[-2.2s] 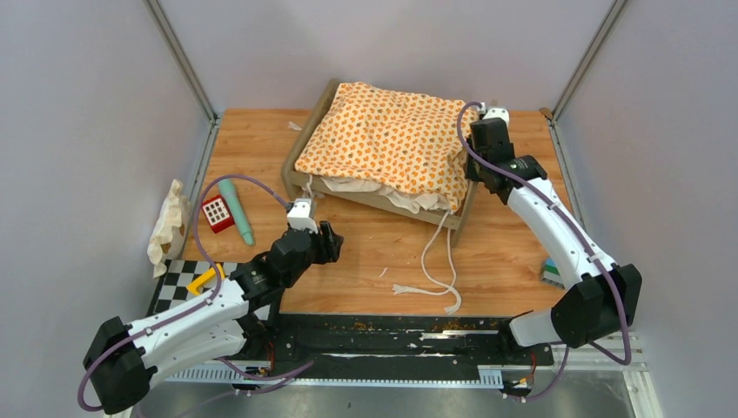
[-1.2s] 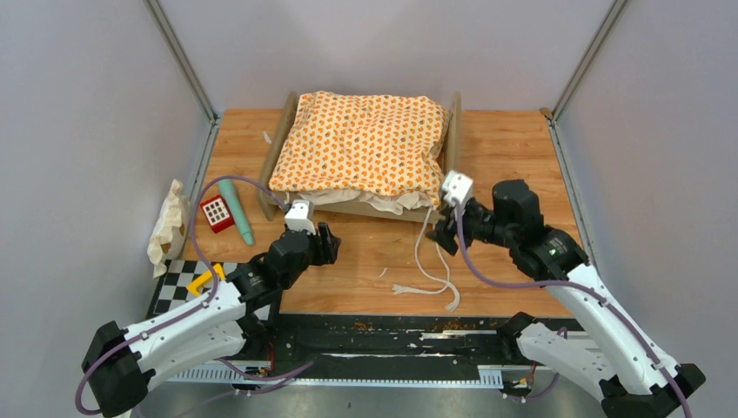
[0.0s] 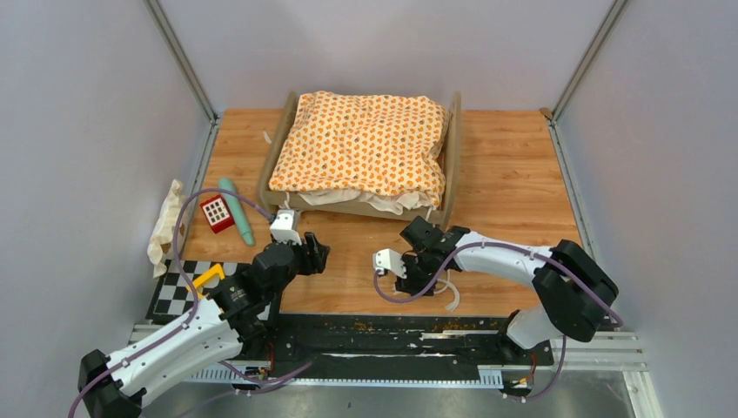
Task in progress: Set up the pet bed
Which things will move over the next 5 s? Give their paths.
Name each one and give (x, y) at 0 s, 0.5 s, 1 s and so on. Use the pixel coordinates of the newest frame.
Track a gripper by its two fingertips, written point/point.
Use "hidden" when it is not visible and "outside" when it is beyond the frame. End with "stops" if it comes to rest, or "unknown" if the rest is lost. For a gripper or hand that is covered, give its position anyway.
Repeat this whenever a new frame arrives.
white tie cord: (431, 266) (431, 266) (431, 264) (431, 261) (431, 260) (431, 260) (431, 260) (432, 261) (431, 261) (428, 258) (425, 251)
robot's left gripper: (309, 245)/(328, 246) (308, 245)/(327, 246) (310, 244)/(329, 246) (354, 224)/(373, 232) (394, 234)/(413, 246) (408, 233)/(426, 244) (423, 239)/(423, 239) (417, 241)/(417, 241) (414, 244)/(414, 244) stops
robot's right gripper: (413, 295)/(411, 282) (409, 291)/(408, 284) (413, 286)/(413, 285) (421, 278)/(421, 277) (426, 287)/(426, 286) (425, 286)/(425, 285) (425, 287)/(425, 286) (433, 265)/(433, 264) (425, 254)/(425, 254) (421, 241)/(421, 240) (411, 232)/(411, 231)

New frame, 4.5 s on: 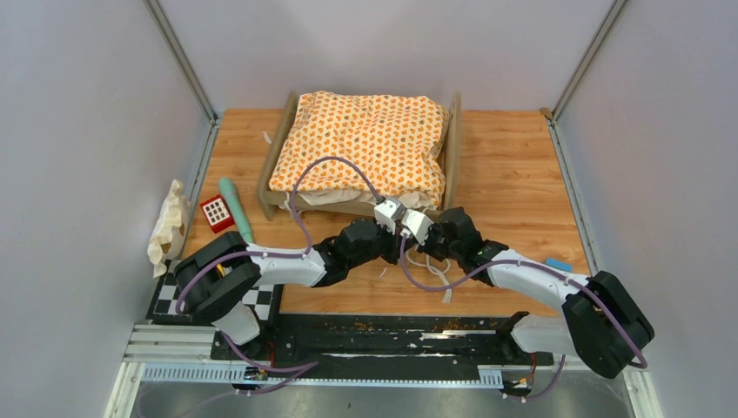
white tie cord: (428, 257) (424, 251) (423, 250) (421, 248) (421, 248) (421, 248) (420, 248) (414, 245) stops
robot's left gripper: (413, 243)/(413, 243) (410, 242)/(413, 244) (394, 226)/(408, 233) (377, 222)/(397, 224) (383, 223)/(404, 222) (395, 219)/(410, 216) (407, 216)/(407, 216) (390, 216)/(390, 216) (385, 216)/(385, 216) stops
robot's right gripper: (421, 240)/(421, 240) (411, 232)/(411, 231) (410, 230)/(410, 229) (406, 228)/(407, 227) (406, 229)/(406, 228) (405, 230)/(406, 229) (410, 240)/(415, 225) (422, 247)/(431, 232) (419, 267)/(426, 254) (414, 266)/(420, 257) (416, 271)/(428, 263)

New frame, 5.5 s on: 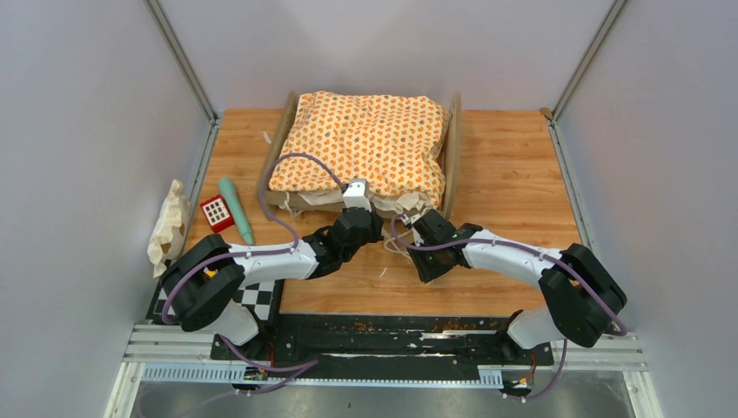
white tie cord: (409, 244) (407, 240) (411, 233) (418, 228) (424, 223) (429, 218) (426, 225) (423, 233) (420, 241) (418, 251) (417, 261)
robot's left gripper: (382, 219)/(382, 219) (380, 219)/(380, 219) (368, 203)/(368, 203) (352, 173)/(352, 173) (338, 166)/(338, 166) (348, 172)/(348, 172) (334, 168)/(334, 168) (341, 197)/(341, 197) (395, 253)/(397, 255) (329, 231)/(357, 238) (250, 250)/(278, 247)
robot's right gripper: (421, 279)/(429, 274) (425, 272)/(425, 271) (454, 247)/(455, 247) (480, 249)/(481, 249) (495, 247)/(496, 247) (525, 255)/(525, 256) (538, 261)/(539, 262) (520, 253)/(520, 253) (445, 270)/(450, 271) (459, 249)/(482, 255) (465, 243)/(500, 251)

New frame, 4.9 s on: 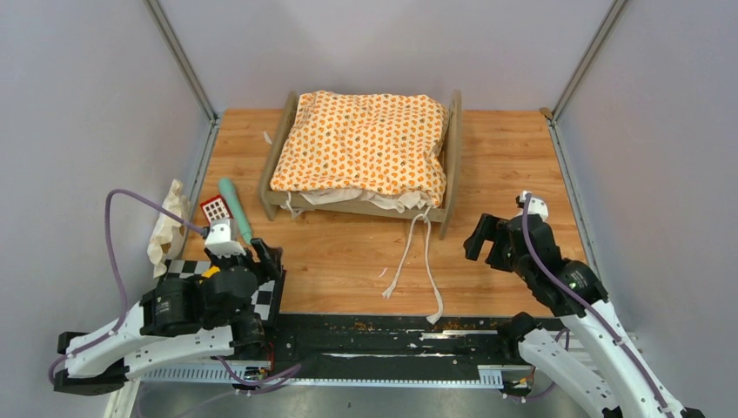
cream frilled pillow with brown spots: (170, 227) (170, 227) (170, 227) (170, 227) hidden (164, 210) (159, 175) (279, 170) (410, 161) (397, 170) (386, 183)
robot's left gripper: (253, 251)/(281, 247) (224, 213)/(259, 206) (160, 201)/(195, 188) (152, 209)/(184, 201) (165, 220)/(190, 216) (160, 217)/(160, 217) (157, 179)/(157, 179) (271, 158)/(271, 158) (397, 127)/(397, 127) (368, 171)/(368, 171) (347, 195)/(347, 195)
robot's right gripper: (466, 243)/(500, 252) (458, 248)/(493, 253) (444, 256)/(476, 256) (437, 259)/(467, 258) (435, 261)/(465, 258) (435, 259)/(465, 257) (442, 251)/(473, 247) (454, 234)/(485, 228) (455, 231)/(487, 226) (455, 228)/(488, 225) (441, 226)/(475, 217)

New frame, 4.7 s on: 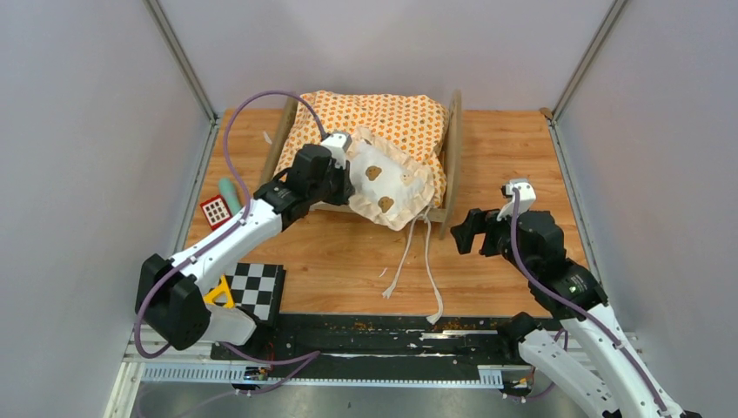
cream frilled pillow with brown spots: (389, 182) (383, 184) (381, 184) (379, 185) (380, 184) (385, 185) (392, 191) (392, 198) (389, 204) (389, 204) (378, 220)
robot's left gripper: (353, 190)/(353, 190) (344, 191)/(344, 191) (343, 192)/(343, 192) (344, 192)/(344, 192) (340, 189)/(341, 189) (310, 182)/(328, 184) (299, 194)/(324, 209) (343, 199)/(356, 234) (383, 198)/(388, 229) (386, 212)/(386, 212) (363, 218)/(363, 218)
robot's right gripper: (452, 229)/(485, 223) (424, 212)/(456, 199) (383, 169)/(408, 156) (374, 171)/(393, 162) (380, 172)/(380, 172) (400, 174)/(401, 173) (422, 197)/(422, 196) (424, 202)/(424, 200) (419, 214)/(419, 212) (433, 227)/(446, 197) (446, 198)/(470, 186)

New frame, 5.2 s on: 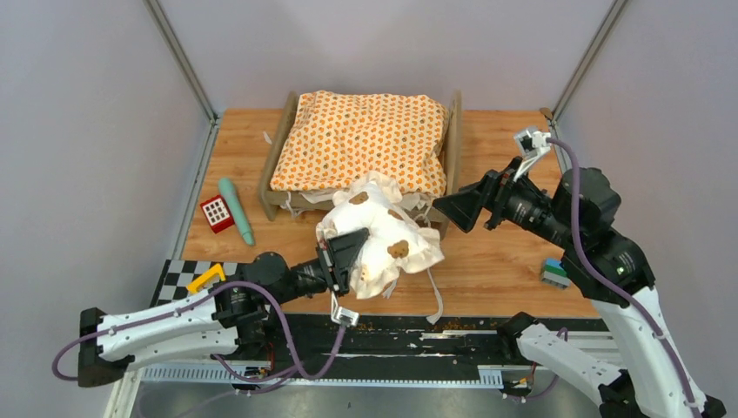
cream frilled pillow with brown spots: (379, 234) (374, 234) (377, 231) (384, 222) (411, 150) (418, 144) stops
robot's left gripper: (368, 231)/(368, 231) (368, 236)/(368, 236) (374, 241)/(374, 241) (374, 237)/(365, 241) (297, 193)/(335, 215) (284, 218)/(320, 234) (293, 224)/(328, 241) (287, 214)/(323, 228) (311, 143)/(342, 147) (333, 117)/(353, 117) (311, 118)/(334, 116)
robot's right gripper: (433, 199)/(457, 188) (402, 223)/(421, 212) (385, 236)/(399, 220) (392, 217)/(393, 216) (409, 132)/(410, 132) (427, 133)/(428, 133) (426, 134)/(438, 133) (437, 114)/(461, 111) (427, 142)/(438, 139) (376, 109)/(380, 109) (379, 117)/(384, 116)

